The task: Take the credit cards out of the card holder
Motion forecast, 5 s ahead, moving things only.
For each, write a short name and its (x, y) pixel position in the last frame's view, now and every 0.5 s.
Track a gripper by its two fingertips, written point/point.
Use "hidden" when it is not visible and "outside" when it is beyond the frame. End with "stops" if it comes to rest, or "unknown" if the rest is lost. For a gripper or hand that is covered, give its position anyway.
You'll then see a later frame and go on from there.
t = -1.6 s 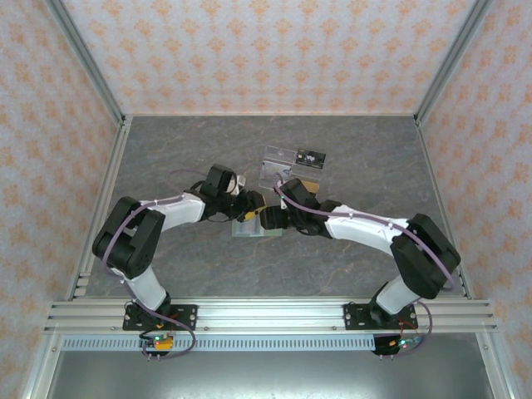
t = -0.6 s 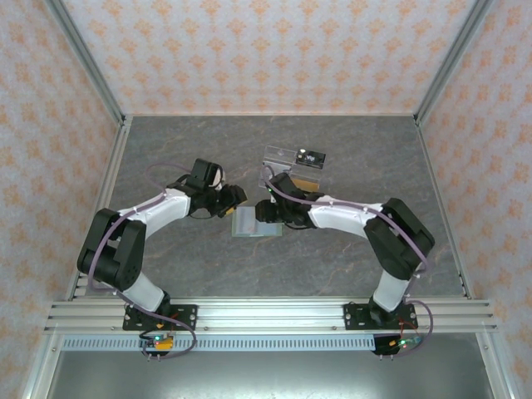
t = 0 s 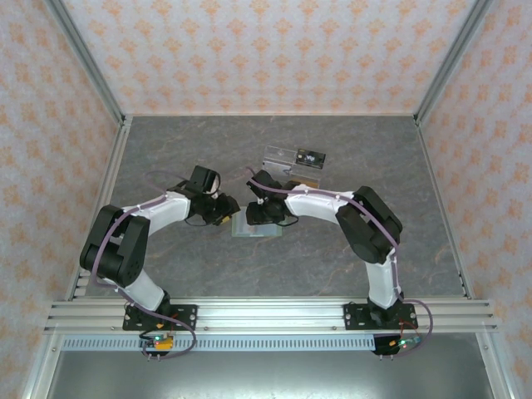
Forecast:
robot's left gripper: (231, 216)/(238, 212) (236, 220)/(242, 215) (238, 220)/(242, 217) (241, 218)/(244, 216) (249, 211)/(252, 209) (264, 206)/(270, 202) (256, 211)/(261, 208) (255, 217)/(260, 214) stops
robot's right gripper: (252, 219)/(263, 218) (256, 220)/(264, 218) (257, 219)/(264, 218) (258, 219)/(264, 218) (263, 213)/(272, 212) (284, 202)/(294, 204) (275, 208)/(281, 209) (271, 215)/(278, 216) stops

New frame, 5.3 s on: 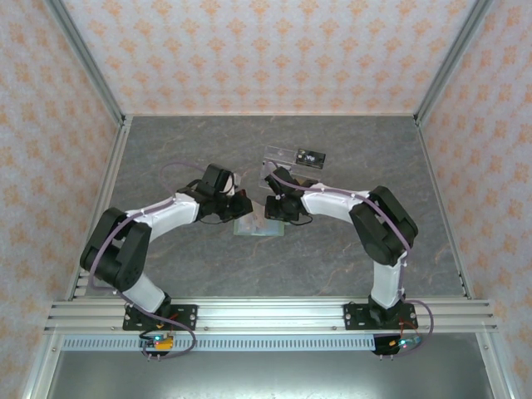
pink patterned card: (257, 215) (246, 204) (251, 184) (251, 174) (255, 169) (272, 165) (278, 163) (278, 165) (278, 167) stops
robot's left gripper: (252, 210)/(252, 210) (241, 201)/(241, 201) (245, 181)/(245, 181) (243, 171)/(243, 171) (241, 172)/(242, 170) (206, 191)/(226, 176) (197, 196)/(221, 183) (199, 199)/(223, 186) (200, 200)/(224, 188) stops
robot's right gripper: (270, 214)/(276, 215) (262, 193)/(276, 198) (257, 166)/(268, 178) (253, 159)/(258, 170) (254, 166)/(254, 166) (277, 160)/(277, 160) (276, 158)/(276, 158) (270, 156)/(270, 156) (271, 162)/(271, 162) stops

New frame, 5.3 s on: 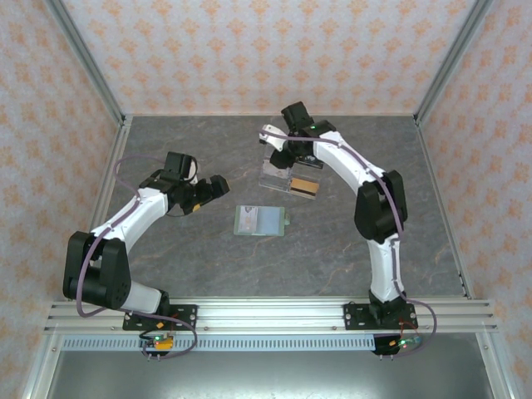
robot's left gripper: (202, 203)/(225, 191) (203, 209)/(226, 196) (223, 213)/(243, 204) (234, 218)/(245, 213) (239, 217)/(244, 215) stops
robot's right gripper: (274, 162)/(277, 155) (257, 177)/(265, 174) (260, 206)/(267, 207) (256, 211)/(262, 213) (256, 213)/(259, 215) stops

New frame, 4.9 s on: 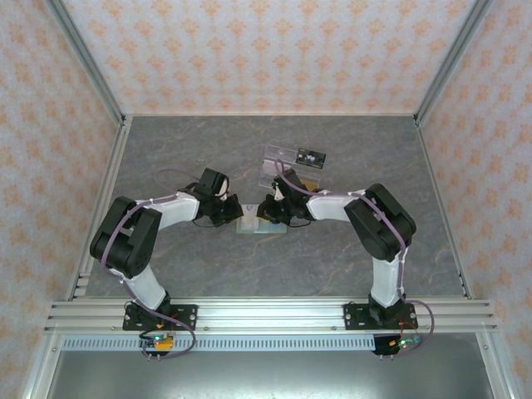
pale pink VIP card: (250, 217) (250, 218) (252, 216) (253, 217) (253, 217) (256, 210) (263, 192) (269, 174) (274, 166) stops
robot's left gripper: (242, 216)/(242, 216) (239, 219)/(243, 217) (237, 218)/(241, 216) (237, 215)/(241, 213) (245, 219)/(247, 219) (246, 219)/(246, 219) (242, 219)/(248, 216) (211, 202)/(231, 193) (173, 195)/(201, 185) stops
robot's right gripper: (257, 216)/(259, 217) (258, 215)/(258, 215) (262, 213)/(262, 213) (264, 215)/(264, 216) (261, 216)/(264, 218) (258, 216)/(261, 218) (263, 211)/(263, 211) (279, 186)/(279, 186) (269, 155)/(269, 155) (272, 162)/(272, 162) (277, 165)/(277, 165)

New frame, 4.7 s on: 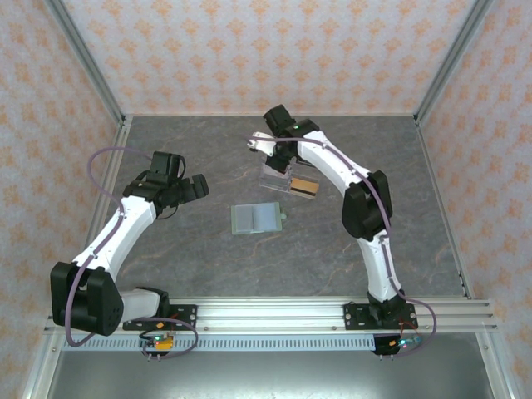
robot's left gripper: (172, 196)/(200, 187) (172, 198)/(201, 189) (172, 198)/(201, 189) (173, 200)/(202, 191) (172, 205)/(200, 195) (175, 211)/(203, 199) (189, 213)/(212, 201) (219, 215)/(228, 209) (235, 220)/(240, 217) (236, 221)/(241, 218) (240, 222)/(242, 220)
robot's right gripper: (274, 162)/(274, 162) (277, 165)/(277, 165) (274, 165)/(277, 158) (275, 168)/(286, 161) (252, 206)/(269, 201) (248, 213)/(263, 210) (253, 211)/(265, 208) stops

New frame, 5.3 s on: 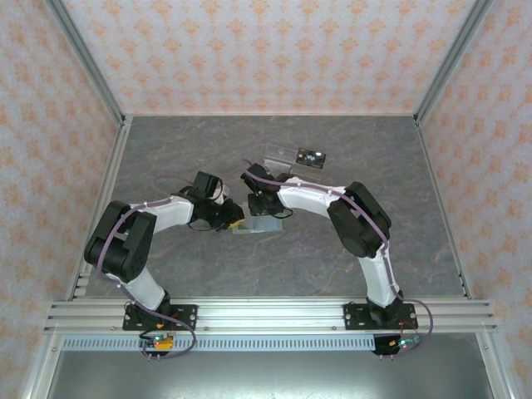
robot's left gripper: (241, 221)/(244, 219) (249, 217)/(256, 212) (264, 216)/(274, 210) (247, 203)/(257, 196) (210, 222)/(224, 211) (217, 219)/(227, 211) (231, 222)/(239, 217) (237, 220)/(243, 215) (237, 221)/(244, 217) (241, 219)/(245, 216) (245, 215)/(249, 213)
robot's right gripper: (257, 209)/(265, 209) (268, 201)/(280, 202) (282, 190)/(296, 193) (268, 193)/(284, 194) (248, 210)/(263, 208) (254, 213)/(265, 211) (258, 212)/(264, 211) (258, 212)/(264, 211) (258, 212)/(264, 211) (258, 212)/(263, 211) (260, 205)/(270, 204)

